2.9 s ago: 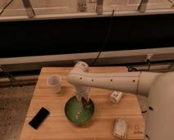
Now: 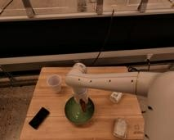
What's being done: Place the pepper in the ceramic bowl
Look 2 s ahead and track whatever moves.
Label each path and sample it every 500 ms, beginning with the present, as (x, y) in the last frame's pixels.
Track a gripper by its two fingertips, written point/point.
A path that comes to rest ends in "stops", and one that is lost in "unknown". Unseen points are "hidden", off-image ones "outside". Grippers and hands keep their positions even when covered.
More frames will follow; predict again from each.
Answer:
red pepper: (83, 105) (83, 105) (80, 107) (78, 110) (74, 112)
robot's right gripper: (83, 104)/(82, 104) (83, 104)/(81, 104) (84, 106)/(76, 106) (87, 108)/(68, 109) (88, 109)/(67, 109)

